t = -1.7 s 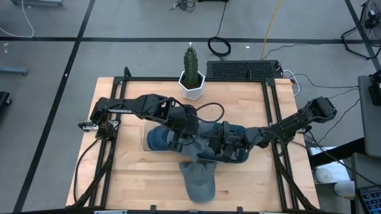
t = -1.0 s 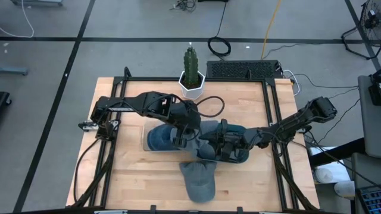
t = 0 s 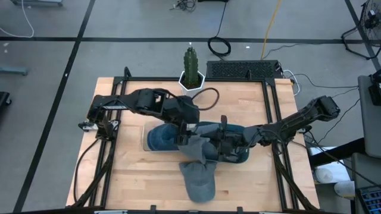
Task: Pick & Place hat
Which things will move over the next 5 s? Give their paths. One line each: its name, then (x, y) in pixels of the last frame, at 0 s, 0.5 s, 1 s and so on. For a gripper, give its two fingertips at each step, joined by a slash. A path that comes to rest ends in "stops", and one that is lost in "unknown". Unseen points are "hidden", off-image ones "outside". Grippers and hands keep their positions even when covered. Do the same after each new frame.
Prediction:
gray baseball cap: (198, 143) (216, 152) (234, 162) (240, 163) (226, 158) (221, 153) (220, 151) (219, 149) (218, 148) stops
robot's left gripper: (197, 120)/(196, 134) (191, 118)/(187, 135) (175, 115)/(172, 132) (158, 107)/(154, 125) stops
robot's right gripper: (201, 137)/(201, 137) (215, 133)/(215, 133) (239, 131)/(239, 131) (239, 149)/(239, 149) (231, 145)/(231, 145) (226, 146)/(226, 146) (225, 144)/(225, 144) (222, 138)/(222, 138) (220, 136)/(220, 136) stops

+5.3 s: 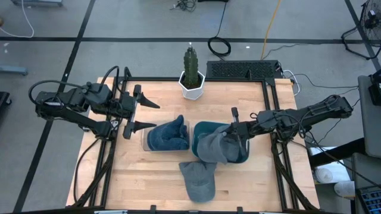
robot's right gripper: (217, 135)/(217, 135) (216, 133)/(216, 133) (216, 134)/(216, 134) (216, 136)/(216, 136) (217, 138)/(217, 138) (219, 136)/(219, 136) (225, 137)/(225, 137) (231, 138)/(231, 138) (227, 139)/(228, 136) (229, 139)/(230, 131) (231, 136)/(230, 129)

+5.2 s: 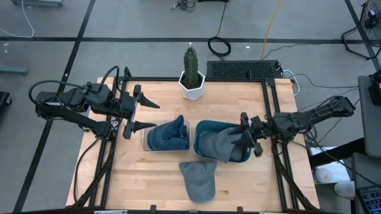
robot's right gripper: (230, 141)/(228, 134) (214, 153)/(214, 152) (224, 148)/(224, 148) (228, 147)/(228, 147) (227, 147)/(227, 147) (223, 145)/(223, 145) (224, 133)/(224, 133) (226, 138)/(226, 138) (223, 134)/(223, 134) (211, 150)/(211, 150) (211, 191)/(207, 183)

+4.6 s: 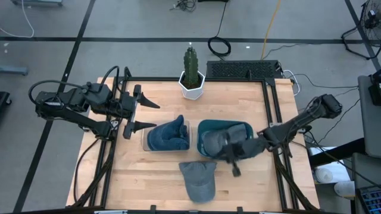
gray baseball cap: (199, 180) (199, 180) (200, 182) (208, 190) (208, 190) (208, 190) (208, 190) (208, 190) (214, 183) (215, 166) (211, 143)
robot's right gripper: (211, 157)/(211, 157) (209, 187)/(205, 176) (213, 178)/(210, 168) (226, 200)/(221, 192) (222, 193)/(217, 185) (218, 185)/(215, 177) (219, 186)/(215, 179) (216, 181)/(216, 181) (217, 182)/(217, 182) (219, 185)/(219, 185) (216, 147)/(216, 147)

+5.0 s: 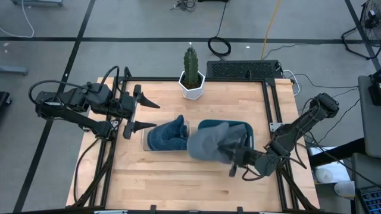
gray baseball cap: (211, 143) (218, 137) (220, 136) (220, 136) (221, 136) (222, 139) (222, 140) (223, 141) (223, 141) (225, 141) (227, 141)
robot's right gripper: (216, 147)/(216, 147) (225, 131)/(225, 131) (227, 127)/(227, 127) (227, 127)/(227, 127) (225, 128)/(225, 128) (224, 132)/(224, 132) (221, 138)/(221, 138) (222, 140)/(223, 135) (218, 142)/(219, 134) (211, 142)/(211, 142) (219, 140)/(219, 140)

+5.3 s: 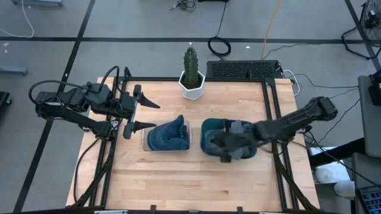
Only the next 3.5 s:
robot's left gripper: (160, 107)/(157, 125) (160, 107)/(157, 125) (161, 106)/(157, 124) (155, 116)/(152, 132) (149, 126)/(145, 140) stops
robot's right gripper: (211, 141)/(211, 141) (225, 140)/(225, 140) (231, 136)/(231, 136) (233, 132)/(233, 132) (238, 130)/(238, 130) stops

